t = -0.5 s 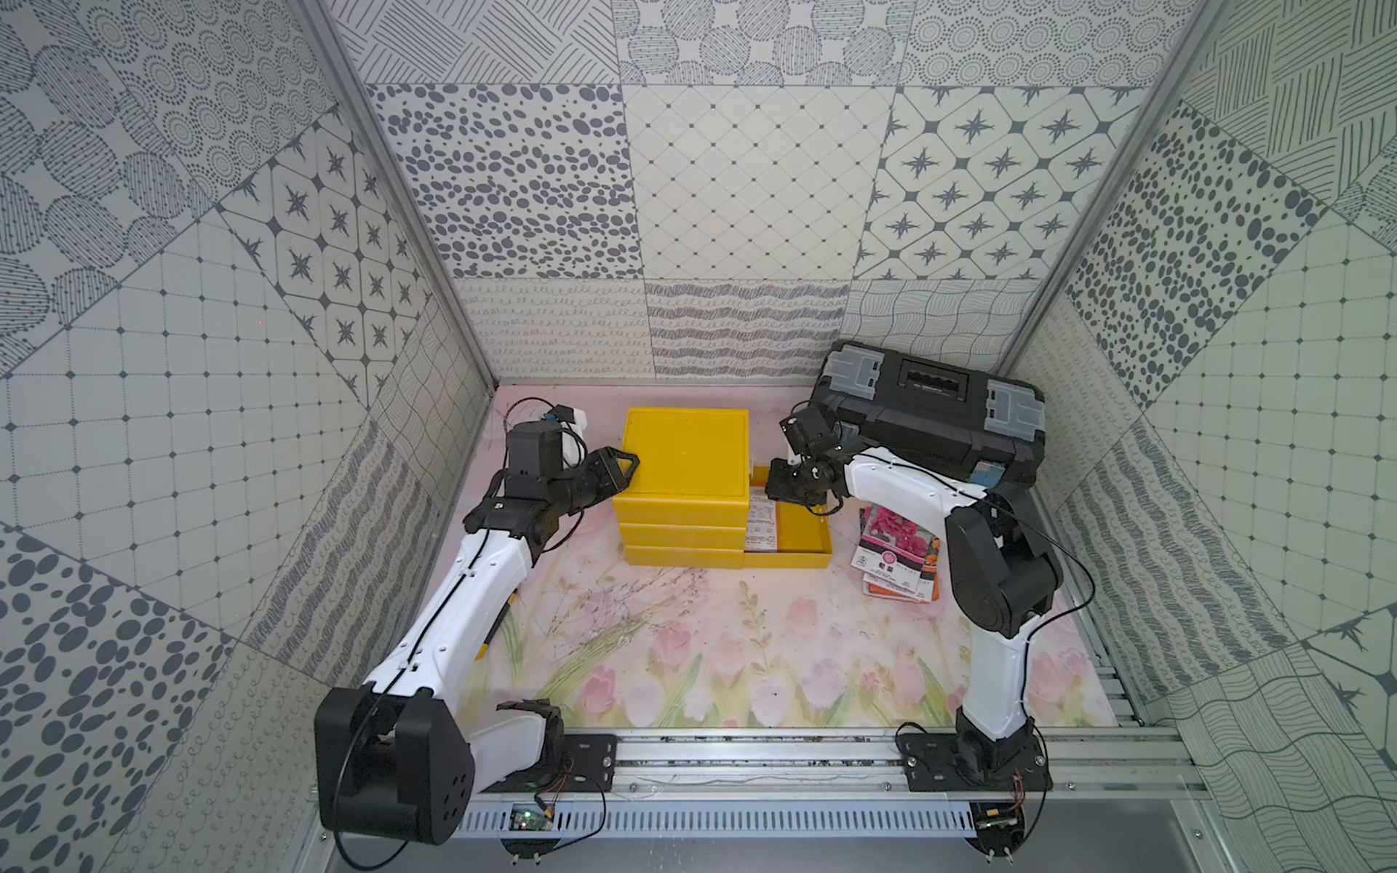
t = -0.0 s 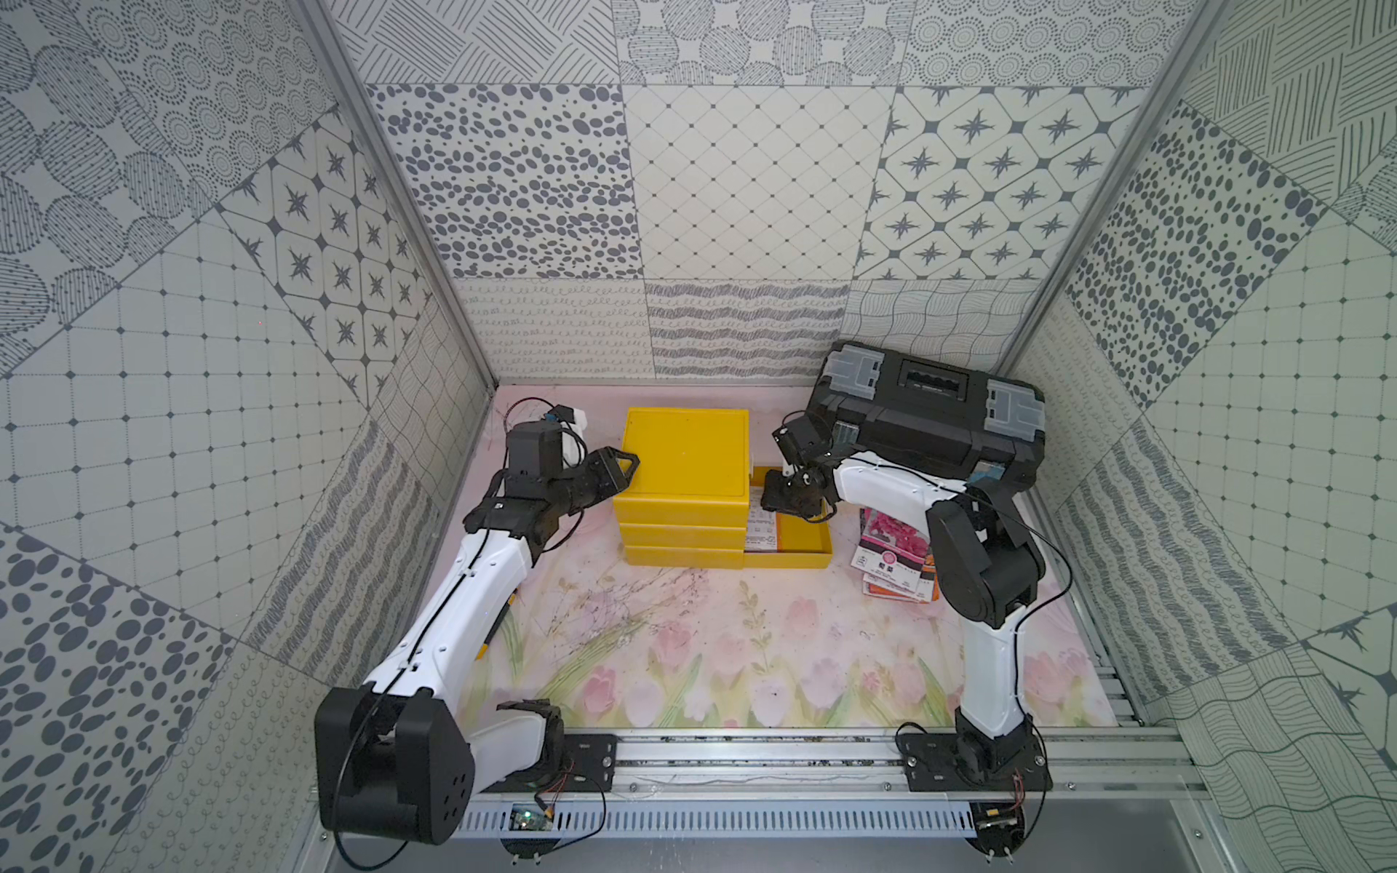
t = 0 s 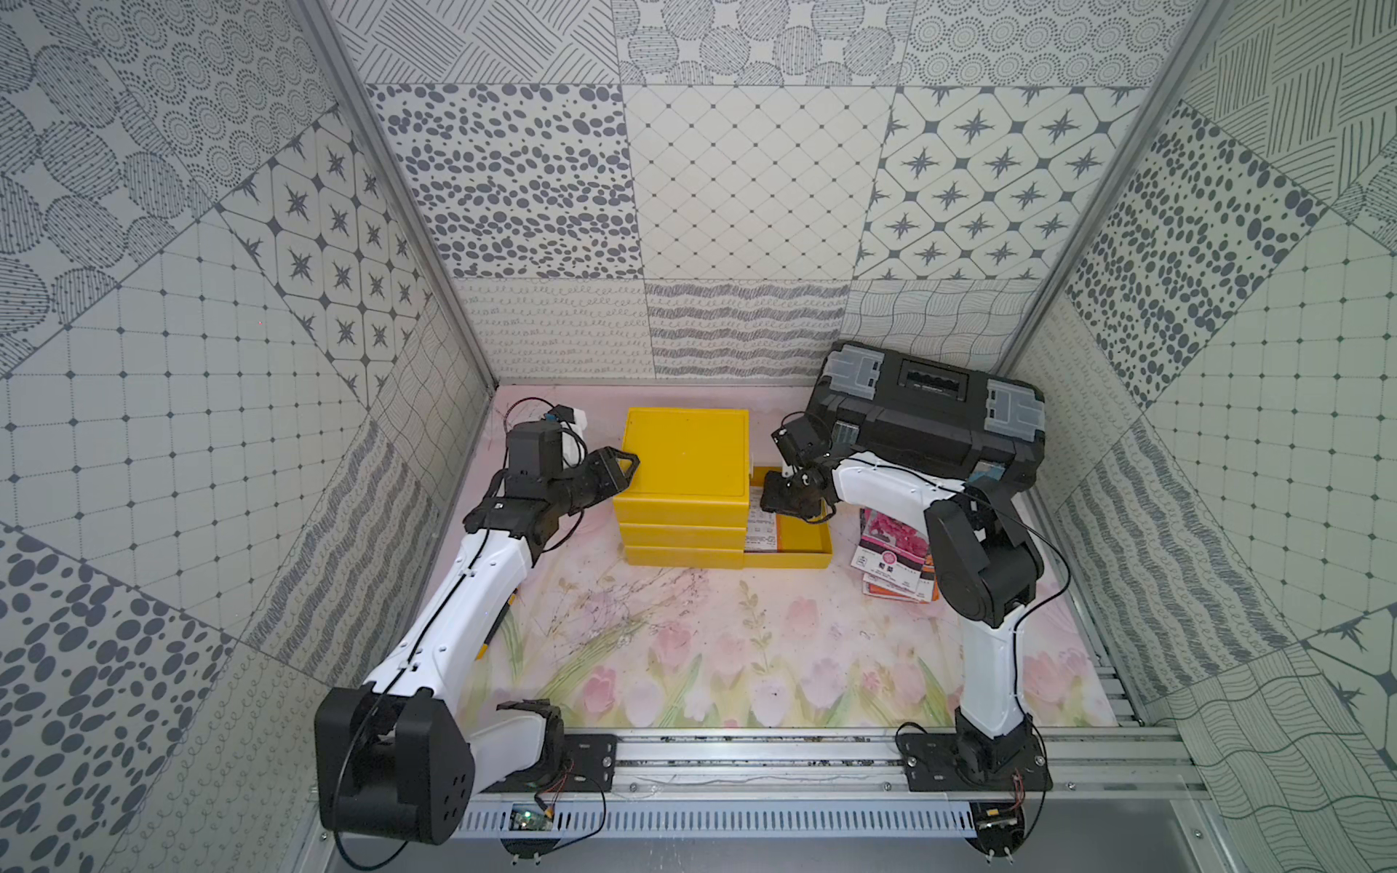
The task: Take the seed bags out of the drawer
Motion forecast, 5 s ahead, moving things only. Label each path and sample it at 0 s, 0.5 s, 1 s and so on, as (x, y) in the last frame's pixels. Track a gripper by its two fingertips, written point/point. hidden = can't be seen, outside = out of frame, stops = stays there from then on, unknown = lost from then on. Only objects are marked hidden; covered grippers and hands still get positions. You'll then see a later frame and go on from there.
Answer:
orange and white seed bag: (755, 522) (748, 522) (741, 522) (743, 519) (753, 513) (812, 509) (880, 522) (903, 544) (900, 551) stops
yellow drawer: (779, 519) (772, 519) (765, 519) (762, 519) (762, 519) (762, 519) (762, 519) (762, 519) (762, 519) (749, 519) (731, 517)
robot's right gripper: (761, 504)/(782, 508) (751, 503)/(772, 508) (746, 504)/(754, 507) (751, 508)/(752, 508) (771, 490)/(772, 490) (833, 483)/(834, 484) (919, 499)/(919, 500) (935, 524)/(944, 530) (891, 515)/(905, 521) (815, 522)/(828, 527) (775, 514)/(786, 519)

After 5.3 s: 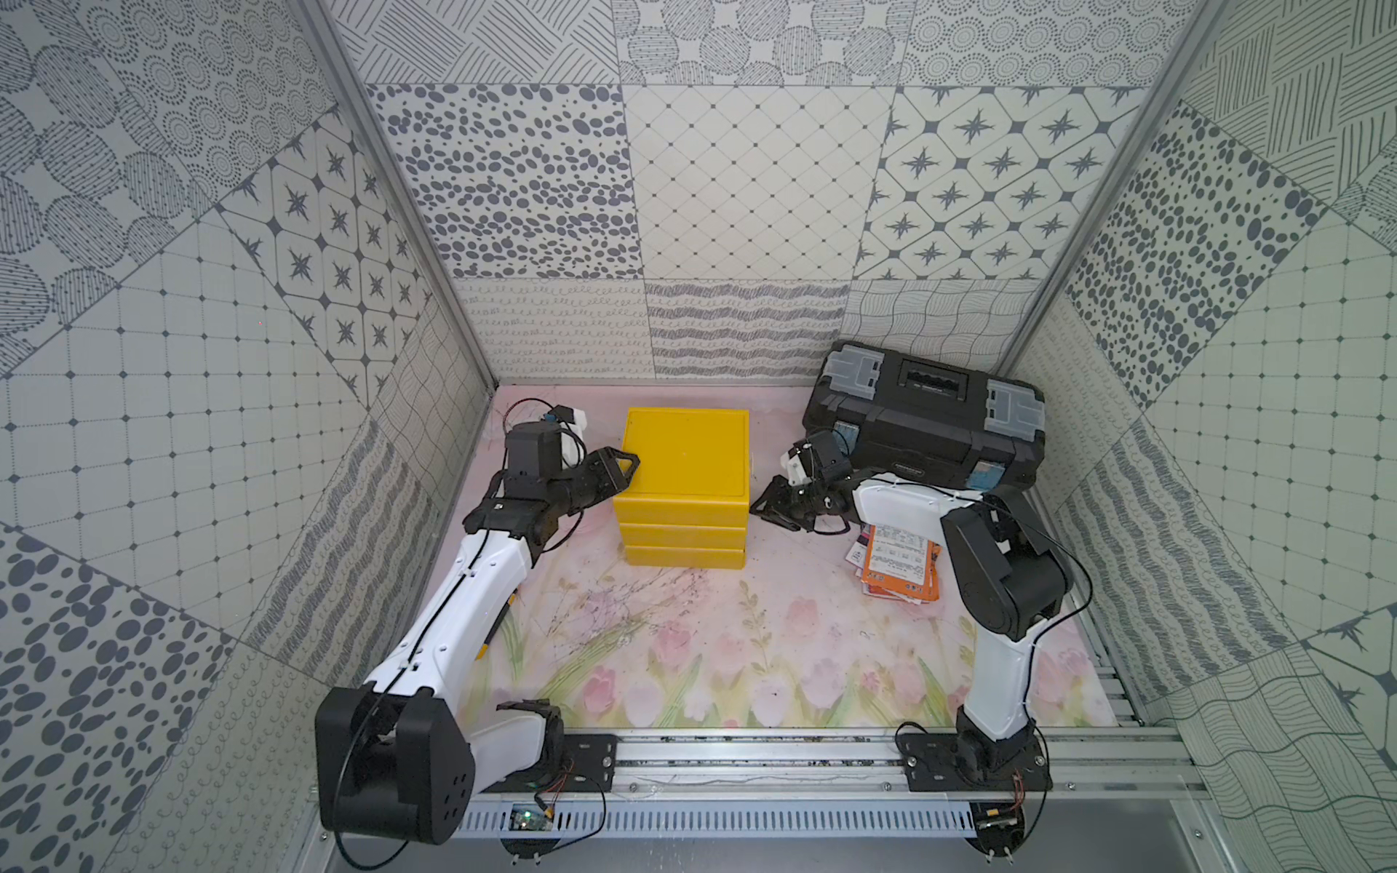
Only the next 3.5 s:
robot's left gripper: (622, 473)/(638, 464) (622, 472)/(638, 464) (583, 466)/(617, 448) (538, 509)/(592, 492) (546, 556)/(598, 543) (559, 537)/(609, 530) (561, 514)/(610, 508) (561, 513)/(610, 507)
robot's right gripper: (750, 511)/(761, 517) (749, 515)/(760, 522) (812, 467)/(834, 474) (885, 478)/(942, 480) (894, 518)/(949, 523) (919, 498)/(972, 510) (899, 487)/(949, 492) (895, 491)/(945, 494)

